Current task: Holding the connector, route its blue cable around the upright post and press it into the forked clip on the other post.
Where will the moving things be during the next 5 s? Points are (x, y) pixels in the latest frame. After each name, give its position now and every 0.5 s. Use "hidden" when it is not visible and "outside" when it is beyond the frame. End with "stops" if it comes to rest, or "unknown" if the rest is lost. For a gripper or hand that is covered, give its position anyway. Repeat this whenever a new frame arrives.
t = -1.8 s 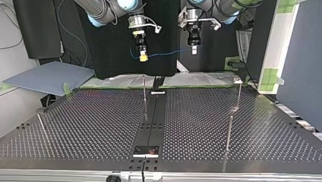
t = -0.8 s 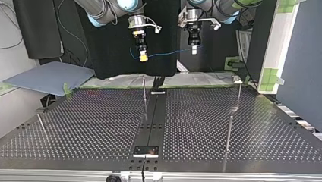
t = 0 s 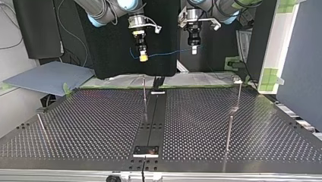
thin blue cable: (175, 52) (175, 52) (175, 52) (175, 52) (175, 52) (175, 51) (175, 50) (175, 51) (175, 54) (175, 64) (180, 71)
robot's left gripper: (194, 53) (194, 53) (194, 53) (194, 53) (194, 53) (194, 49) (194, 49) (194, 49) (194, 52) (193, 64) (200, 69)
robot's right gripper: (144, 58) (144, 58) (144, 58) (144, 58) (144, 58) (144, 58) (144, 58) (143, 59) (144, 57) (147, 68) (151, 81)

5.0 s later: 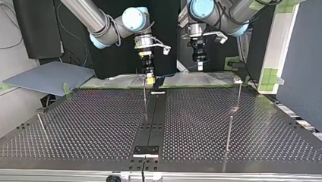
thin blue cable: (180, 71) (187, 81) (197, 89) (206, 99) (211, 111) (213, 120) (215, 124) (214, 130) (212, 129) (210, 127) (208, 125)
robot's left gripper: (200, 69) (213, 78) (230, 88) (250, 102) (251, 120) (261, 133) (259, 137) (253, 143) (253, 142) (246, 139) (242, 136)
robot's right gripper: (151, 81) (153, 93) (159, 99) (163, 108) (161, 118) (160, 120) (155, 123) (153, 127) (154, 128) (151, 125) (155, 115)

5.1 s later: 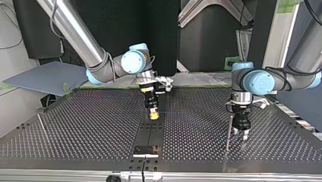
thin blue cable: (207, 124) (207, 121) (206, 118) (203, 114) (200, 112) (198, 111) (196, 110) (194, 110) (194, 110) (193, 109) (192, 108)
robot's left gripper: (241, 135) (241, 132) (239, 132) (239, 131) stops
robot's right gripper: (155, 113) (161, 101) (160, 94) (158, 81) (154, 73) (148, 59) (142, 60) (139, 60) (138, 61) (134, 61) (131, 63)

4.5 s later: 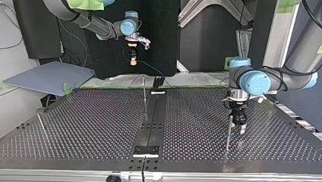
robot's left gripper: (238, 129) (239, 129) (240, 129) (240, 129) (240, 126) (240, 124) (237, 119) (236, 116) (228, 110) (223, 99) (222, 90)
robot's right gripper: (134, 61) (131, 63) (128, 65) (123, 65) (125, 66) (126, 65) stops

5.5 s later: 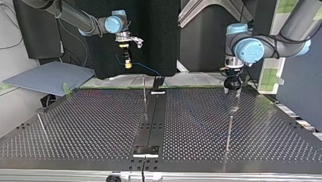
robot's left gripper: (233, 94) (248, 108) (274, 119) (275, 131) (265, 133) (256, 119) (251, 109) (251, 100) (250, 100) stops

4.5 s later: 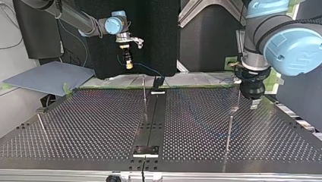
robot's left gripper: (251, 101) (249, 102) (228, 106) (207, 108) (189, 108) (203, 118) (202, 122) (201, 121) (200, 122) (198, 117) (196, 112)

